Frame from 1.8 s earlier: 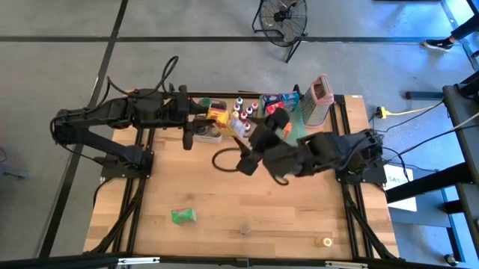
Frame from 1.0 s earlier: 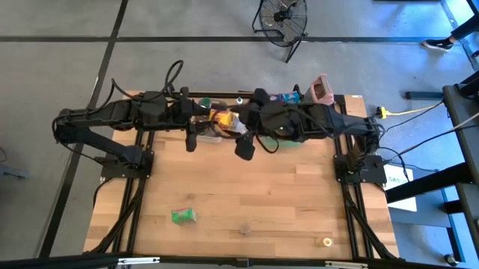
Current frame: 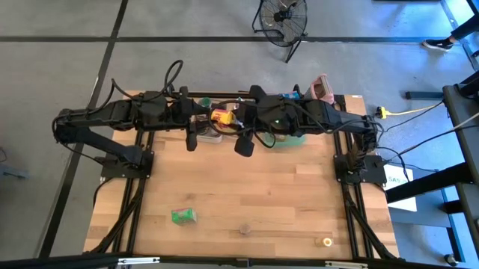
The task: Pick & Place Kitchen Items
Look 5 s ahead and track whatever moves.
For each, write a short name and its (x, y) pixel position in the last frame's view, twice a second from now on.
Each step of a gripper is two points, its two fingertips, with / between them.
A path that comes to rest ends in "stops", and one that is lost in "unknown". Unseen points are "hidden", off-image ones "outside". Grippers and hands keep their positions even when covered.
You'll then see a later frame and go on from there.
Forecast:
yellow box: (222, 120) (222, 120) (222, 120) (264, 108) (291, 105) (296, 113) (300, 121) (300, 124) (292, 122) (287, 119) (285, 118)
robot's right gripper: (224, 123)/(227, 114) (224, 122)/(227, 114) (224, 123)/(227, 115) (254, 112)/(257, 104) (297, 101)/(302, 95) (309, 105)/(314, 101) (308, 123)/(313, 119) (300, 123)/(305, 120) (293, 123)/(297, 120) (288, 120)/(292, 116) (286, 118)/(290, 114)

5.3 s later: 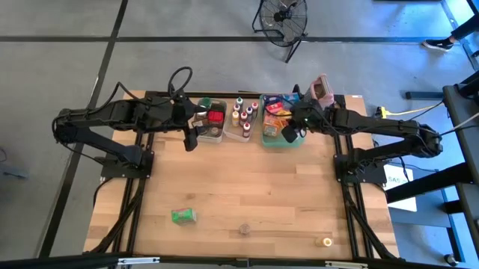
yellow box: (285, 118) (283, 120) (281, 123) (296, 125) (311, 128) (321, 130) (310, 129) (298, 127) (288, 126) (284, 124) (283, 123)
orange box: (272, 126) (267, 125) stops
robot's right gripper: (286, 119)/(290, 115) (285, 118)/(288, 114) (282, 121)/(285, 117) (281, 119)/(284, 115) (291, 117)/(294, 113) (329, 127)/(332, 123) (312, 124)/(314, 120) (303, 119)/(305, 116) (291, 123)/(293, 119) (286, 119)/(289, 115) (283, 121)/(285, 117)

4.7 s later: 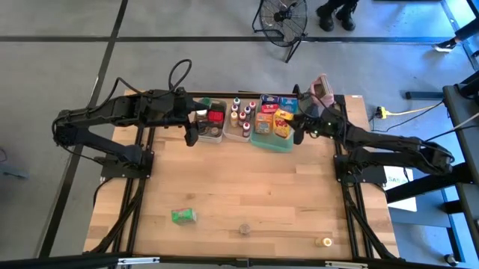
robot's left gripper: (209, 108)/(214, 122) (209, 108)/(214, 122) (209, 109)/(214, 123) (210, 111)/(214, 125) (212, 112)/(216, 126) (217, 117)/(220, 131) (217, 117)/(220, 131) (216, 117)/(219, 131) (215, 116)/(219, 130) (213, 120)/(216, 134) (208, 124)/(210, 139)
robot's right gripper: (284, 119)/(287, 116) (282, 121)/(285, 116) (282, 120)/(287, 114) (282, 121)/(287, 114) (282, 121)/(287, 115) (282, 123)/(288, 115) (281, 118)/(287, 109) (288, 115)/(294, 104) (297, 127)/(299, 114) (311, 156)/(303, 141) (306, 173)/(297, 161)

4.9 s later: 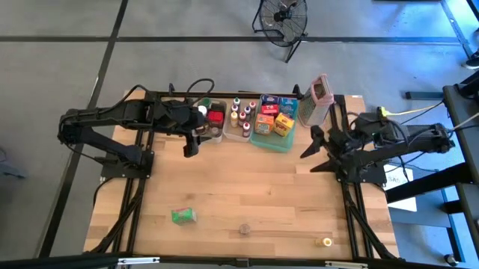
robot's left gripper: (210, 123)/(212, 138) (210, 130)/(209, 145) (225, 154)/(220, 168) (235, 172)/(236, 190) (249, 203)/(249, 220) (248, 216)/(245, 231) (249, 225)/(244, 239) stops
robot's right gripper: (310, 171)/(300, 158) (299, 184)/(289, 170) (294, 193)/(285, 175) (335, 228)/(317, 211) (362, 248)/(341, 233) (364, 250)/(343, 234) (360, 247)/(340, 231) (357, 245)/(338, 229) (354, 244)/(336, 227) (350, 247)/(332, 230) (349, 246)/(332, 229)

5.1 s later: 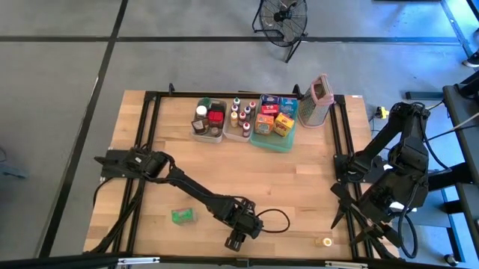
robot's left gripper: (248, 225)/(245, 235) (244, 220)/(241, 230) (240, 206)/(238, 216) (237, 171)/(236, 182) (235, 128)/(235, 139) (223, 102)/(224, 113) (195, 97)/(199, 106) (200, 122)/(204, 130) (203, 125)/(207, 132) (205, 125)/(209, 132) (207, 127)/(211, 134)
robot's right gripper: (349, 246)/(332, 229) (348, 245)/(331, 228) (351, 248)/(334, 231) (348, 255)/(331, 239) (343, 246)/(328, 229) (337, 222)/(325, 205) (336, 211)/(325, 194) (333, 201)/(323, 183) (325, 191)/(317, 173) (318, 183)/(312, 165) (315, 181)/(310, 163)

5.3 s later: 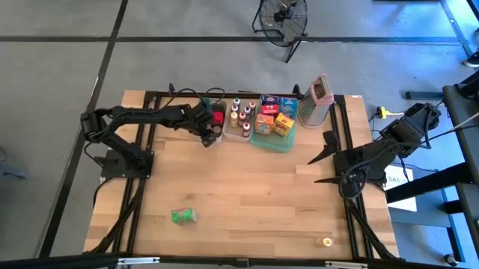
robot's left gripper: (208, 129)/(212, 135) (206, 127)/(212, 135) (213, 121)/(218, 130) (219, 134)/(223, 144) (220, 154)/(224, 164) (221, 163)/(223, 175) (220, 168)/(222, 180) (221, 166)/(222, 178) stops
robot's right gripper: (314, 182)/(308, 164) (314, 182)/(308, 164) (314, 182)/(308, 165) (326, 200)/(317, 184) (348, 237)/(338, 221) (350, 244)/(349, 229) (346, 257)/(349, 242) (340, 255)/(343, 240) (330, 250)/(332, 235) stops

